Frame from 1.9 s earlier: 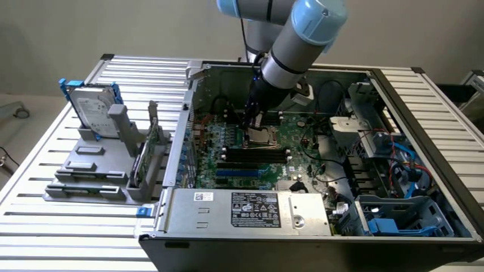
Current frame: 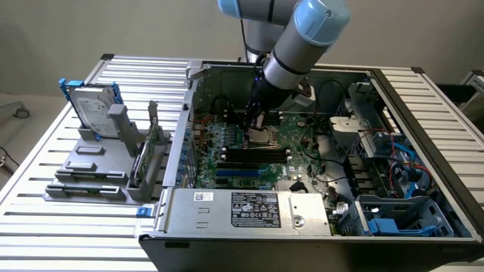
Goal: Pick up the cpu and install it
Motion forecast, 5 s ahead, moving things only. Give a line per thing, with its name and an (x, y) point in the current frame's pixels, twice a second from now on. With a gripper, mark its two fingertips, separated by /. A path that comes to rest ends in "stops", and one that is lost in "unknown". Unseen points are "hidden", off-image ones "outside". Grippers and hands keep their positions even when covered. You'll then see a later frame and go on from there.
metal socket locking lever: (245, 138) (245, 138) (245, 138) (246, 137) (247, 137) (248, 137) (249, 137) (250, 138) (253, 139) (255, 140) (257, 141)

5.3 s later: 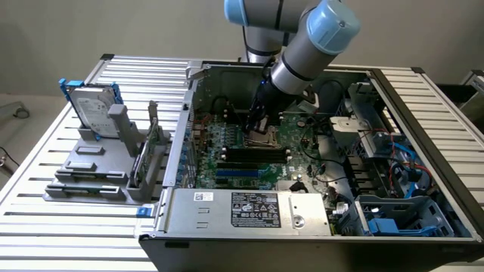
gripper: (246, 131)/(246, 131) (246, 132)/(246, 132) (246, 133)/(246, 132) (246, 132)/(246, 132) (244, 130)/(244, 130) (239, 129)/(239, 129) (234, 126)/(234, 126) (231, 123)/(231, 122) (227, 122)/(227, 122) (224, 121)/(224, 121) (220, 121)/(220, 121)

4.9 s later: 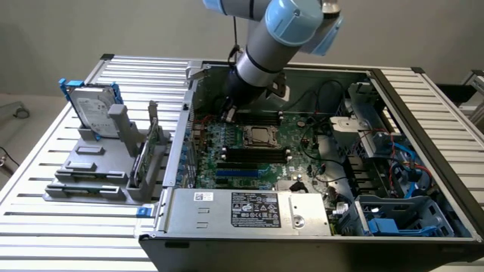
gripper: (221, 121)/(221, 121) (220, 120)/(220, 120) (221, 119)/(221, 119) (223, 117)/(223, 117) (224, 114)/(224, 114) (223, 112)/(223, 112) (223, 110)/(223, 110) (225, 111)/(225, 111) stops

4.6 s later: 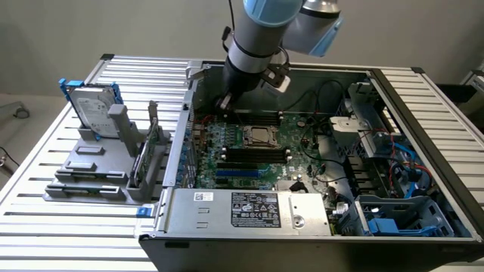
metal socket locking lever: (239, 119) (239, 119) (239, 118) (241, 118) (242, 118) (243, 117) (245, 116) (251, 118) stops
gripper: (228, 110)/(228, 110) (227, 110)/(227, 110) (226, 109)/(226, 109) (230, 109)/(230, 109) (233, 109)/(233, 109) (237, 109)/(237, 109) (240, 110)/(240, 109) (242, 110)/(242, 109) (242, 110)/(242, 110) (242, 113)/(243, 113) (244, 116)/(244, 116)

